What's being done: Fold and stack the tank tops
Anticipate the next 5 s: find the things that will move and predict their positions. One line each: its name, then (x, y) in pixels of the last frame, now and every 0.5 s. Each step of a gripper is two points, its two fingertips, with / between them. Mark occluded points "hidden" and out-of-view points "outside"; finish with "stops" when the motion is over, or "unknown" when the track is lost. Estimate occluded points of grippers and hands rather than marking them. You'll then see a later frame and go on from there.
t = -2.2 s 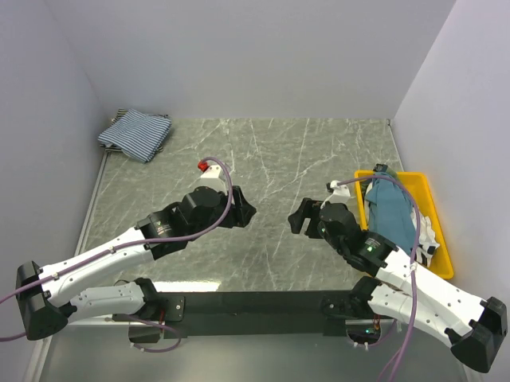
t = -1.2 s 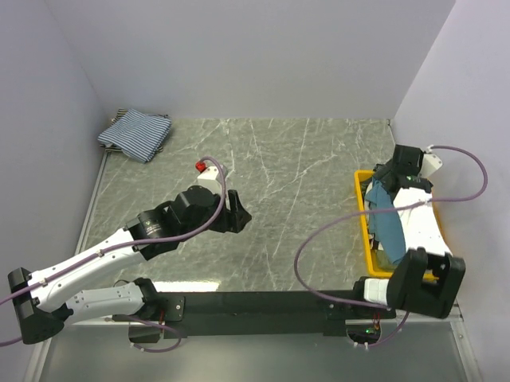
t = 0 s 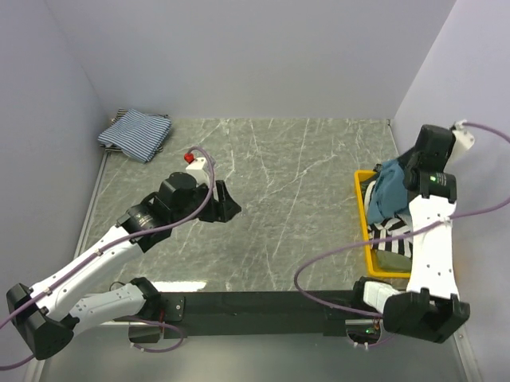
teal tank top: (390, 191) (321, 157) (280, 196) (255, 220) (255, 220) (248, 213) (247, 198) (264, 194) (287, 197) (290, 186) (268, 182)
robot's left gripper: (224, 206)/(240, 208) (218, 199)/(234, 199) (223, 211)/(234, 210) (230, 241)/(237, 240) (237, 250)/(249, 249) (219, 216)/(219, 216) (194, 154)/(194, 154) (214, 162)/(224, 154) (245, 228)/(247, 228) (276, 248)/(286, 249) (243, 192)/(245, 191)
robot's right gripper: (410, 159)/(410, 159) (317, 135)/(317, 135) (286, 170)/(301, 175) (275, 240)/(288, 240) (284, 244)/(300, 243) (292, 236)/(292, 236) (313, 202)/(313, 202) (327, 204)/(327, 204) (336, 161)/(336, 161) (329, 146)/(329, 146) (294, 160)/(294, 160)

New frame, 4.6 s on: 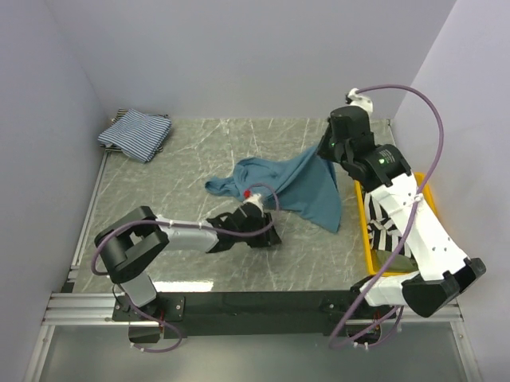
teal tank top: (288, 185) (263, 181) (248, 185) (241, 195) (235, 206) (232, 211) (235, 211) (241, 210) (246, 209) stops
robot's left gripper: (271, 241)/(280, 240) (238, 186)/(239, 186) (189, 170)/(195, 161) (162, 169)/(168, 160) (208, 227)/(210, 226) (213, 250)/(225, 250) (211, 256)/(222, 257) (210, 236)/(210, 236) (202, 248)/(210, 244) (205, 237)/(209, 235) (206, 249)/(213, 248)
robot's right gripper: (322, 144)/(322, 144) (285, 166)/(285, 166) (228, 207)/(228, 207) (188, 242)/(200, 235) (254, 226)/(265, 225) (258, 237)/(269, 237) (266, 241)/(266, 241) (289, 225)/(289, 225) (302, 218)/(302, 218) stops

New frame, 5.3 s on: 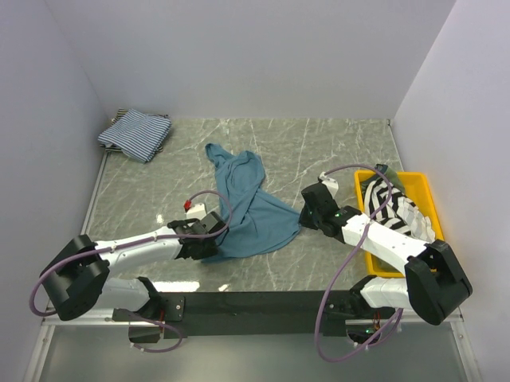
robot's left gripper: (205, 252)/(212, 251) (209, 251)/(209, 251) (204, 238)/(204, 238) (206, 235)/(206, 235) (213, 254)/(213, 254) (215, 249)/(215, 249) (212, 246)/(213, 246) (211, 247)/(211, 247) (193, 236)/(193, 236) (189, 233)/(189, 233) (191, 232)/(191, 232)
robot's right gripper: (302, 218)/(302, 218) (303, 220)/(303, 220) (308, 218)/(308, 218) (310, 221)/(310, 221) (311, 218)/(311, 218) (311, 220)/(311, 220) (316, 217)/(316, 217) (313, 215)/(315, 216) (301, 226)/(310, 228) (306, 234)/(310, 236) (296, 235)/(302, 237)

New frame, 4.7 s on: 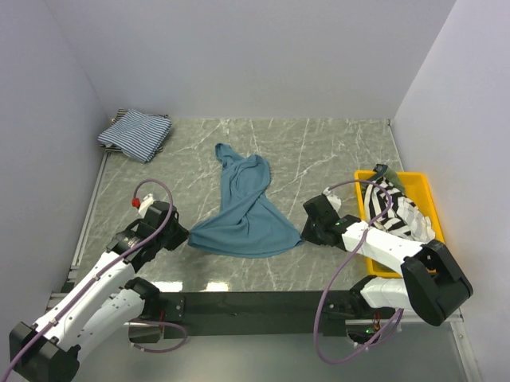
teal tank top: (245, 213) (245, 213) (245, 213) (254, 184) (278, 146) (244, 159) (245, 95) (247, 132) (250, 174) (251, 196) (251, 196)
robot's left gripper: (189, 233)/(189, 233) (192, 232)/(192, 232) (192, 232)/(192, 232) (189, 208)/(189, 208) (166, 124)/(166, 124) (163, 101)/(163, 101) (156, 56)/(156, 56) (173, 152)/(173, 152) (189, 228)/(189, 228) (187, 243)/(192, 233) (185, 177)/(192, 170)
robot's right gripper: (302, 235)/(306, 237) (292, 236)/(298, 238) (291, 236)/(291, 236) (310, 206)/(310, 206) (365, 85)/(365, 85) (328, 90)/(328, 90) (320, 54)/(320, 54) (312, 155)/(312, 155) (312, 228)/(312, 228) (308, 224)/(315, 226) (237, 229)/(244, 228)

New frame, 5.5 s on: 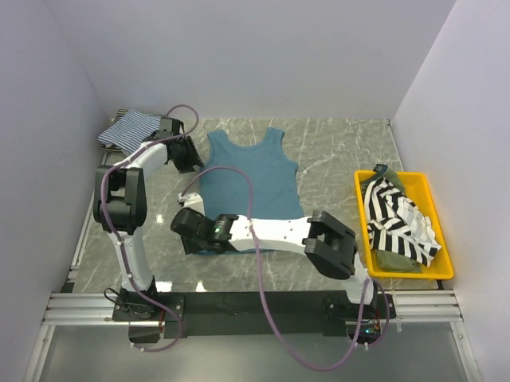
teal tank top: (251, 196) (251, 196) (251, 196) (253, 199) (254, 201) (254, 201) (253, 201) (241, 204) (238, 206) (241, 206) (245, 207)
robot's left gripper: (196, 170)/(204, 165) (197, 171)/(204, 167) (197, 170)/(203, 167) (189, 180)/(197, 174) (202, 188)/(208, 183) (194, 191)/(200, 187) (196, 189)/(198, 188) (185, 187)/(185, 187) (178, 183)/(178, 183) (205, 164)/(205, 164) (216, 167)/(216, 167)
robot's right gripper: (186, 245)/(194, 242) (191, 250)/(199, 247) (197, 251)/(197, 251) (220, 266)/(220, 266) (216, 267)/(216, 267) (216, 267)/(216, 267) (211, 266)/(211, 266) (202, 274)/(202, 274) (199, 270)/(199, 270) (224, 256)/(224, 256) (236, 258)/(236, 258)

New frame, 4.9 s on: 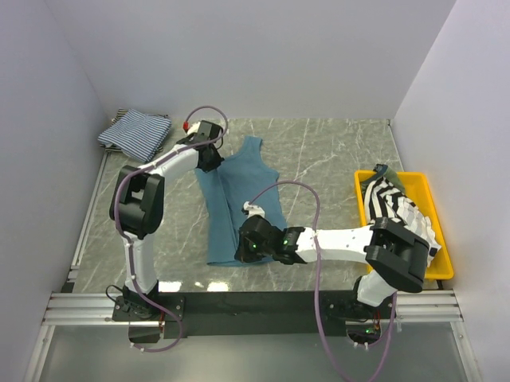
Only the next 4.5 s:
robot's left gripper: (216, 166)/(216, 166) (221, 171)/(221, 171) (223, 173)/(223, 173) (221, 168)/(232, 164) (270, 154)/(280, 152) (268, 163)/(277, 163) (275, 168)/(284, 169) (272, 173)/(280, 174) (277, 173)/(277, 173) (277, 172)/(277, 172)
robot's right gripper: (236, 257)/(236, 257) (240, 259)/(240, 259) (243, 262)/(243, 262) (251, 245)/(261, 245) (302, 243)/(311, 248) (298, 246)/(306, 251) (298, 247)/(304, 251) (300, 249)/(304, 252) (301, 251)/(302, 252) (303, 251)/(303, 251)

